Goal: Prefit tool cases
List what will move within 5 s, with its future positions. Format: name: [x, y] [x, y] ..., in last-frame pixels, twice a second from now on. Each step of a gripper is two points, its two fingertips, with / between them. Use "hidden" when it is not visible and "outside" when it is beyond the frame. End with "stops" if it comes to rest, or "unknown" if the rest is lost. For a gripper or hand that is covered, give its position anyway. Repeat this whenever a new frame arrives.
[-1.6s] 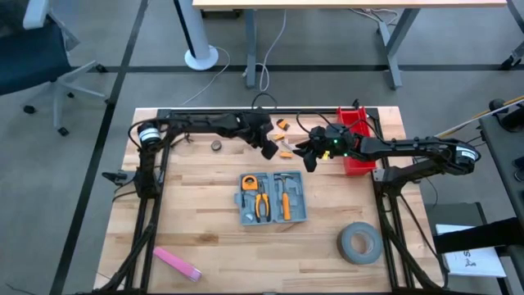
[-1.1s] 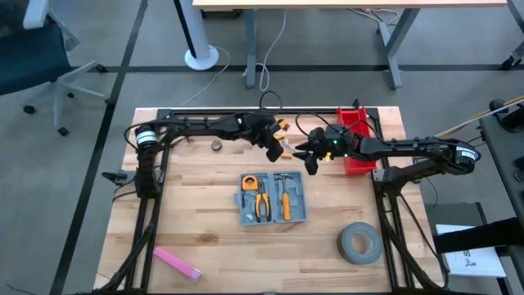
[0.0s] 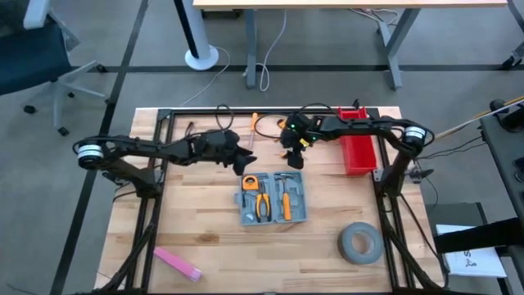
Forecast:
robot's left gripper: [253, 153]/[257, 158] [238, 162]/[242, 167] [237, 160]/[240, 165] [237, 161]/[241, 166] [237, 161]/[241, 166] [237, 162]/[241, 167] stops

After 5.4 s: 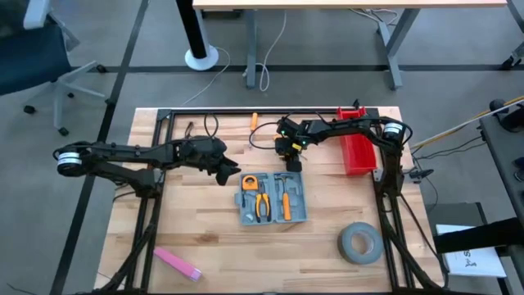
orange screwdriver bit holder: [286, 155] hidden hidden hidden hidden hidden [288, 166] [287, 165] [287, 165] [288, 164] [290, 168]
robot's right gripper: [283, 161]/[283, 156] [284, 162]/[283, 158] [284, 167]/[284, 163] [284, 166]/[284, 164] [285, 166]/[284, 164] [288, 168]/[287, 161] [291, 170]/[289, 160] [291, 168]/[289, 160] [291, 168]/[290, 162] stops

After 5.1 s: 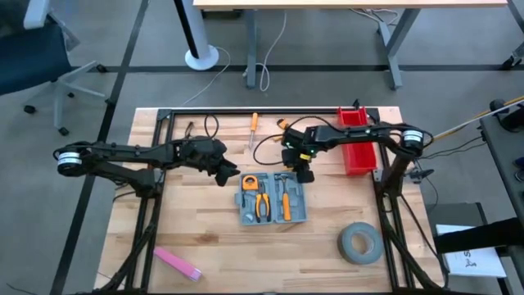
orange screwdriver bit holder: [291, 169] [289, 179] hidden hidden hidden hidden hidden [291, 193] hidden hidden hidden
robot's right gripper: [293, 170]/[292, 165] [295, 182]/[294, 177] [297, 200]/[295, 194] [298, 203]/[295, 198] [297, 197]/[294, 192] [296, 192]/[292, 188] [297, 191]/[293, 188] [298, 190]/[293, 188] [295, 186]/[292, 185] [297, 181]/[295, 180] [291, 188]/[291, 188]

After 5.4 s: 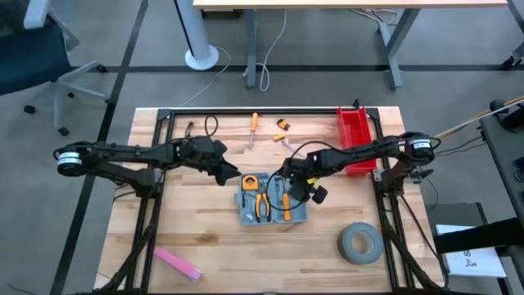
robot's right gripper: [294, 192]/[293, 191] [295, 180]/[292, 175] [289, 186]/[287, 184] [289, 183]/[287, 180] [290, 193]/[290, 193] [287, 196]/[287, 196] [286, 192]/[286, 192] [284, 195]/[284, 195] [284, 185]/[284, 185] [286, 189]/[286, 189] [286, 194]/[286, 194]

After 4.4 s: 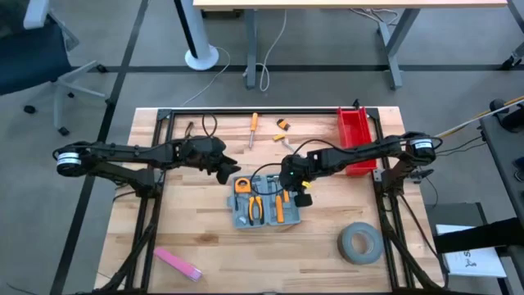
open grey tool case: [265, 201] [266, 201] [266, 201] [266, 200] [267, 199] [268, 199] [268, 198] [272, 196] [274, 195] stops
orange screwdriver bit holder: [286, 195] [286, 196] [287, 196] hidden hidden [289, 191] [289, 190] [292, 187] [293, 185] stops
robot's right gripper: [286, 188]/[286, 188] [286, 193]/[286, 193] [286, 195]/[286, 195] [282, 195]/[282, 195] [281, 189]/[281, 189] [283, 189]/[283, 189] [284, 188]/[284, 188] [285, 185]/[285, 185] [289, 187]/[289, 187] [289, 183]/[289, 183] [290, 177]/[290, 177]

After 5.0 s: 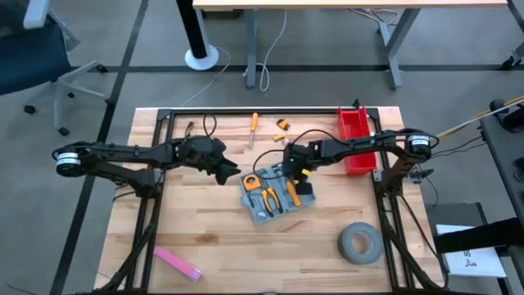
open grey tool case: [277, 193] [274, 193] [278, 192] [278, 192] [279, 191] [283, 191] [285, 193] stops
robot's right gripper: [290, 177]/[290, 177] [291, 179]/[291, 179] [290, 173]/[290, 173] [292, 175]/[292, 175] [293, 176]/[293, 176] [299, 176]/[299, 176] [303, 183]/[303, 183] [299, 178]/[299, 178] [300, 181]/[300, 181] [301, 183]/[301, 183] [298, 173]/[298, 173]

